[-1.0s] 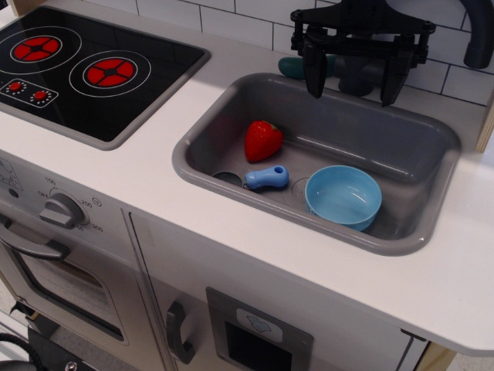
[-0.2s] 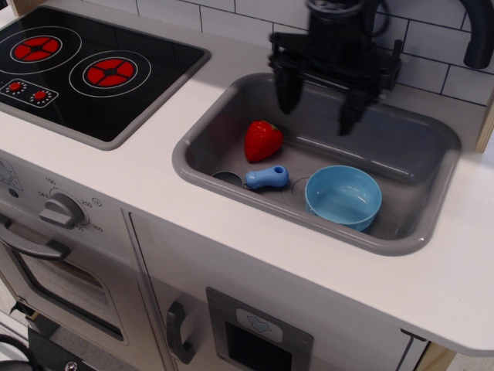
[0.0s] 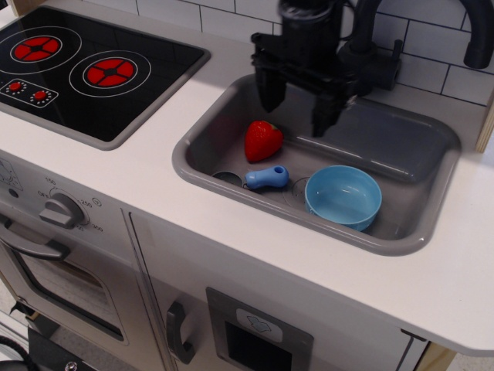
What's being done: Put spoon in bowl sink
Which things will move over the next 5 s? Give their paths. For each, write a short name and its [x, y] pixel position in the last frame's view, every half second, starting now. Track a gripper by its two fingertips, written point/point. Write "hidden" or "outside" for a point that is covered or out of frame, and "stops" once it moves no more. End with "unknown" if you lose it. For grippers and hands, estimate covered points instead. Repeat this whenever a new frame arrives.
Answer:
gray spoon with blue handle: [251, 181] [251, 181] [251, 181] [251, 181] [251, 181] [251, 183] [251, 183] [242, 159] [281, 144] [328, 150] [343, 175]
black robot gripper: [269, 111]/[318, 137] [259, 129]/[299, 160] [249, 147]/[279, 182] [246, 157]/[277, 193] [248, 171]/[281, 202] [255, 173]/[274, 197] [257, 172]/[272, 196] [249, 147]/[267, 170] [286, 131]/[309, 152] [329, 139]/[354, 155] [343, 165]/[370, 179]

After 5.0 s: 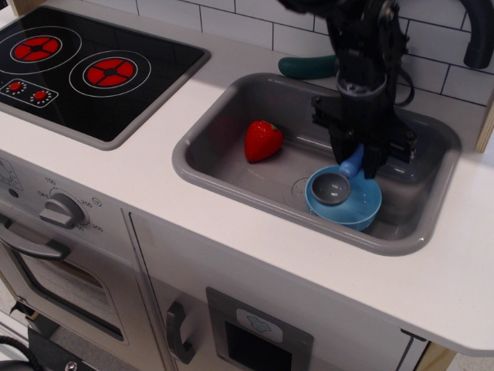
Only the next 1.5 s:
gray spoon with blue handle: [343, 175] [352, 183] [355, 190] [354, 189]
black robot gripper: [343, 165]/[370, 179] [348, 171]/[381, 186] [339, 173]/[394, 193] [334, 125]/[393, 141]

